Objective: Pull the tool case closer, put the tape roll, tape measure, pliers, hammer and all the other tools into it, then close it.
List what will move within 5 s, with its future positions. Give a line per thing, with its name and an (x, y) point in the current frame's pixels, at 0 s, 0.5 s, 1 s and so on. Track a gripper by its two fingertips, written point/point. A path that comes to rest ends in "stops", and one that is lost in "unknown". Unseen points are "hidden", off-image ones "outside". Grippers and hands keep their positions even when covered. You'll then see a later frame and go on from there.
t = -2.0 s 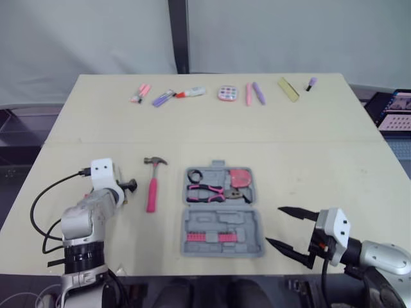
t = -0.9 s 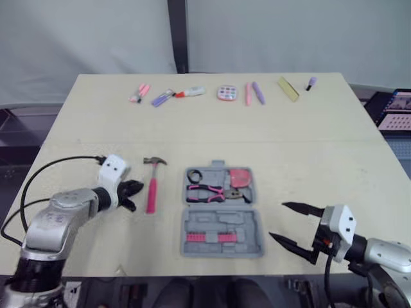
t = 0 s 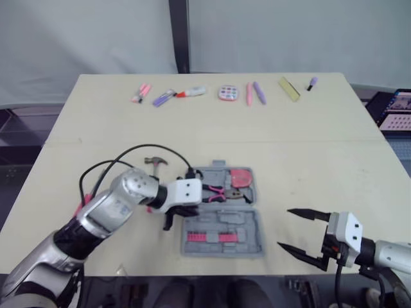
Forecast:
clear voltage tester screwdriver: (187, 210) (204, 209) (214, 213) (218, 213) (215, 211) (214, 209) stops
left gripper: (198, 212)/(198, 215) (208, 208)/(208, 212) (211, 211)/(211, 215) (214, 211)/(214, 215) (212, 209)/(212, 213) (211, 207)/(211, 211) (213, 206)/(213, 210) (211, 208)/(211, 211) (212, 206)/(212, 210) (212, 204)/(212, 208) (213, 202)/(213, 208)

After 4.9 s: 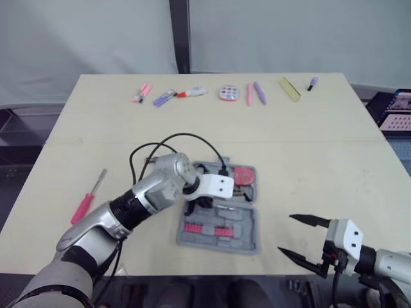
left gripper: (213, 203)/(212, 207) (215, 197)/(215, 210) (217, 190)/(218, 213) (218, 190)/(219, 194) (212, 201)/(213, 205) (214, 203)/(214, 206) (214, 205)/(215, 208) (214, 205)/(215, 208) (215, 206)/(215, 208) (199, 193)/(200, 195) (156, 201)/(167, 211)
right gripper: (289, 216)/(277, 247) (288, 216)/(277, 247) (287, 216)/(276, 246) (285, 214)/(274, 245) (285, 214)/(274, 245) (285, 215)/(274, 246) (287, 214)/(275, 245) (289, 216)/(277, 247) (289, 216)/(277, 247) (288, 211)/(276, 242) (284, 210)/(271, 241)

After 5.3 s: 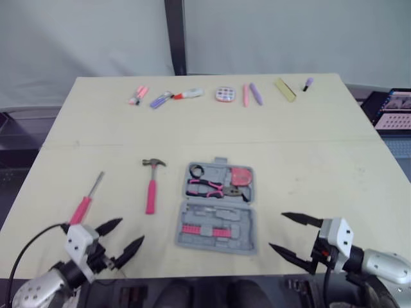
pink-handled hammer: (153, 184) (153, 184) (153, 184) (153, 184) (153, 184) (153, 184) (153, 184) (154, 184) (152, 184) (149, 180) (175, 191)
left gripper: (123, 218)/(145, 235) (122, 222)/(145, 238) (120, 209)/(146, 218) (116, 181)/(147, 184) (124, 171)/(155, 172) (136, 174)/(164, 174) (143, 172)/(169, 172) (151, 169)/(165, 169) (154, 168)/(159, 169) (165, 164)/(168, 169) (200, 186)/(201, 191)
right gripper: (281, 214)/(268, 243) (283, 217)/(271, 246) (286, 211)/(274, 241) (287, 204)/(274, 235) (288, 202)/(274, 233) (288, 203)/(274, 233) (289, 205)/(274, 234) (290, 205)/(275, 234) (290, 203)/(275, 232) (290, 198)/(275, 227) (285, 200)/(272, 229)

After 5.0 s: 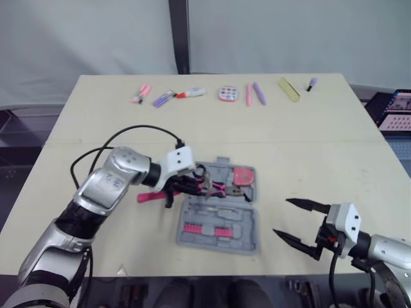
pink-handled hammer: (175, 191) (196, 202) (214, 211) (219, 219) stops
left gripper: (200, 186)/(201, 191) (220, 199)/(220, 204) (237, 209)/(237, 214) (238, 218)/(237, 223) (240, 218)/(240, 223) (242, 221)/(242, 226) (243, 221)/(243, 226) (244, 220)/(243, 225) (249, 211)/(250, 221) (250, 197)/(253, 208) (230, 195)/(230, 198)
right gripper: (285, 200)/(272, 229) (286, 200)/(273, 229) (286, 200)/(274, 229) (288, 207)/(277, 237) (295, 216)/(287, 249) (296, 218)/(288, 251) (296, 217)/(287, 250) (296, 216)/(287, 249) (295, 214)/(286, 247) (294, 212)/(285, 244) (296, 210)/(286, 242)

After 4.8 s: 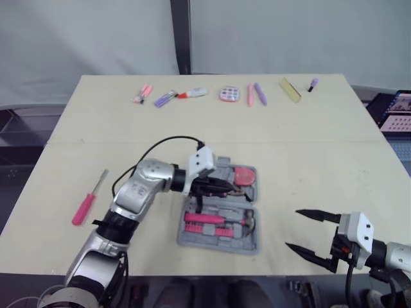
left gripper: (235, 187)/(235, 191) (223, 207)/(223, 210) (219, 215)/(219, 218) (218, 217)/(218, 219) (219, 218)/(219, 220) (220, 218)/(220, 220) (221, 218)/(221, 221) (222, 220)/(222, 222) (215, 215)/(215, 218) (178, 195)/(183, 204) (136, 212)/(152, 234)
right gripper: (295, 211)/(285, 243) (296, 210)/(286, 241) (297, 210)/(287, 242) (298, 212)/(288, 243) (298, 213)/(288, 245) (299, 214)/(289, 246) (299, 215)/(289, 246) (299, 213)/(289, 245) (297, 211)/(287, 242) (288, 205)/(278, 235) (284, 211)/(274, 241)

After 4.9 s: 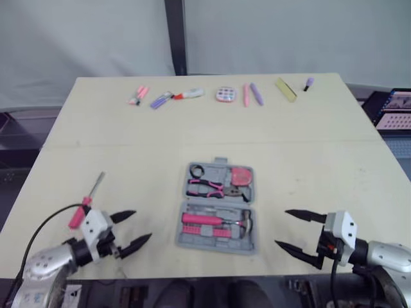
pink-handled screwdriver: (85, 201) (85, 201) (85, 201) (85, 201) (85, 201) (85, 201) (92, 202) (117, 199) (164, 188) (208, 208) (222, 226)
left gripper: (136, 211)/(152, 234) (134, 215)/(151, 238) (127, 198)/(152, 209) (96, 210)/(123, 216) (67, 207)/(96, 212) (74, 201)/(101, 206) (86, 202)/(99, 205) (114, 197)/(121, 202) (158, 186)/(163, 194) (196, 205)/(198, 214) (211, 222)/(211, 231)
right gripper: (284, 211)/(274, 241) (284, 212)/(275, 241) (274, 204)/(268, 241) (269, 202)/(264, 239) (272, 201)/(266, 235) (274, 202)/(266, 236) (276, 202)/(268, 235) (277, 200)/(269, 233) (281, 203)/(273, 235) (286, 205)/(278, 237) (287, 208)/(280, 240)

